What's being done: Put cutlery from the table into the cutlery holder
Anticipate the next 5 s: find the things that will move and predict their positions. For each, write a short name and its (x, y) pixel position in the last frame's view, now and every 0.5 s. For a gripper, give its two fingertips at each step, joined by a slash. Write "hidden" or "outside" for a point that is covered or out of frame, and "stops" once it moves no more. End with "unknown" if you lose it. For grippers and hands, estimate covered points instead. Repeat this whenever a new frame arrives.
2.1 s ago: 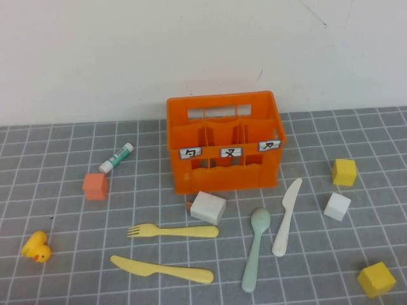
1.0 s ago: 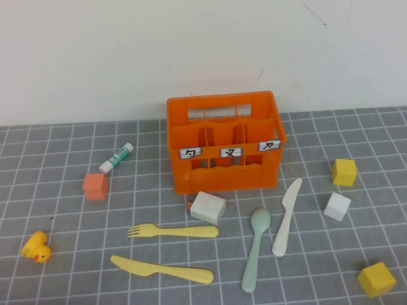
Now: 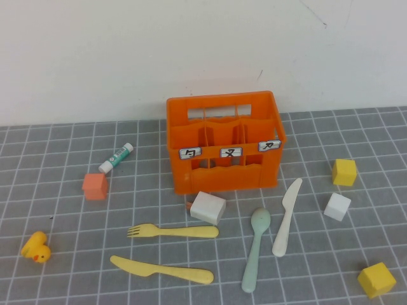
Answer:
robot's left gripper: outside outside outside (70, 265)/(70, 265) (123, 268)/(123, 268) (180, 274)/(180, 274) (179, 279)/(179, 279) (146, 264)/(146, 264) (185, 244)/(185, 244) (205, 288)/(205, 288) (191, 289)/(191, 289)

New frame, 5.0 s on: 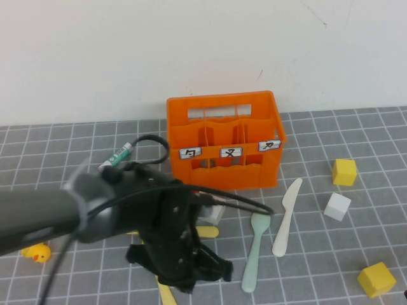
yellow plastic knife: (156, 270) (157, 270) (156, 270) hidden hidden (154, 266) (154, 266) (154, 266) hidden hidden (153, 258)
yellow plastic fork: (173, 231) (173, 231) (173, 231) (175, 230) (177, 230) (180, 230) (180, 230) (180, 230) (180, 230) (180, 230) (183, 224)
robot's left gripper: (191, 289)/(191, 289) outside outside/(183, 301) outside outside (142, 303)/(161, 303) (142, 299)/(161, 300) (144, 301)/(163, 301) (143, 300)/(162, 301) (149, 304)/(160, 304) (143, 303)/(154, 303)

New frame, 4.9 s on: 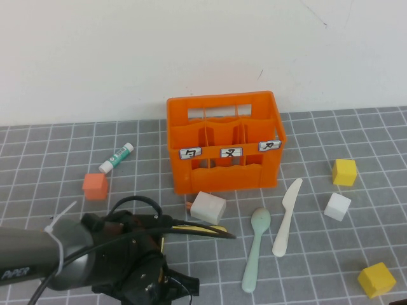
yellow plastic knife: (156, 262) (141, 241) (189, 131) (238, 92) (223, 69) (241, 50) (250, 62) (259, 100) (266, 131) stops
yellow plastic fork: (182, 229) (189, 203) (182, 248) stops
robot's left gripper: (148, 302)/(160, 302) (134, 262)/(146, 262) (183, 172)/(195, 174) (217, 120)/(228, 123) (226, 107)/(235, 108) (244, 85)/(252, 87) (249, 96)/(257, 98) (267, 116)/(281, 122) (258, 97)/(269, 100) (166, 81)/(166, 81) (171, 219)/(171, 219)
robot's right gripper: outside outside outside outside outside outside outside outside outside outside (400, 303)/(400, 303)

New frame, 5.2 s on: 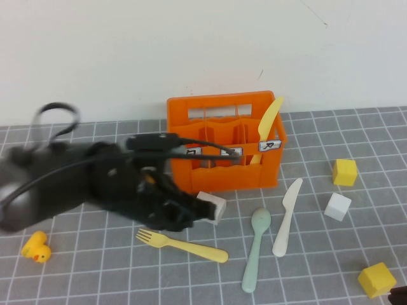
yellow plastic fork: (182, 246) (182, 246) (181, 248) (177, 256) (174, 262) (174, 262) (175, 262) (180, 259) (185, 257) (174, 255) (163, 253)
robot's left gripper: (192, 220)/(192, 220) (213, 247)/(213, 247) (232, 236)/(233, 236) (219, 270)/(219, 270) (170, 248)/(170, 248) (143, 258)/(153, 257) (166, 260)/(191, 253) (163, 262)/(188, 256) (176, 247)/(196, 248) (170, 248)/(185, 249) (167, 248)/(173, 249)
robot's right gripper: (401, 301)/(401, 301) (402, 302)/(402, 302) (402, 302)/(402, 302) (402, 302)/(402, 302) outside outside outside stops

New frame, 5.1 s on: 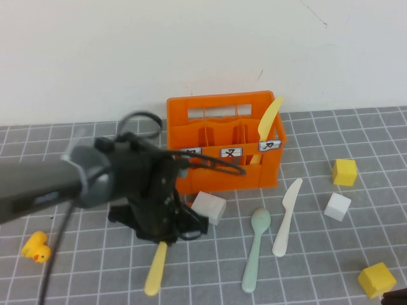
yellow plastic fork: (161, 252) (200, 137) (237, 51) (240, 86) (228, 117) (218, 128) (211, 137) stops
robot's left gripper: (164, 239)/(170, 240) (177, 116)/(184, 117) (240, 48)/(247, 49) (233, 78)/(239, 79) (222, 94)/(236, 97) (221, 75)/(225, 77) (164, 60)/(164, 60) (75, 205)/(75, 206) (49, 256)/(49, 256) (48, 268)/(48, 268) (50, 269)/(50, 269)
robot's right gripper: outside (391, 304)/(391, 304) (391, 304)/(391, 304) outside outside outside (391, 296)/(391, 296) (387, 233)/(387, 233) (273, 232)/(273, 232) (274, 223)/(274, 223) (272, 243)/(273, 243)

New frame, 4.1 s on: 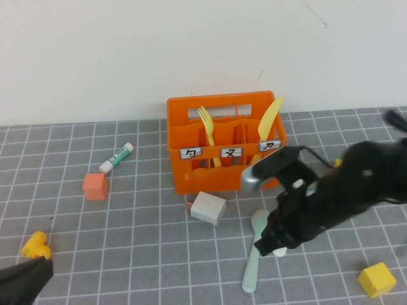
white plastic knife: (287, 217) (289, 218) (292, 219) (293, 220) (293, 220) (294, 220) (298, 222) (300, 223) (295, 226) (296, 219) (298, 210)
robot's right gripper: (268, 235)/(268, 235) (274, 227)/(274, 227) (275, 245)/(275, 245) (298, 222)/(298, 222) (290, 234)/(308, 228) (285, 237)/(305, 232) (292, 248)/(310, 238) (294, 251)/(312, 240) (293, 251)/(307, 242) (295, 250)/(306, 243) (301, 236)/(311, 229)

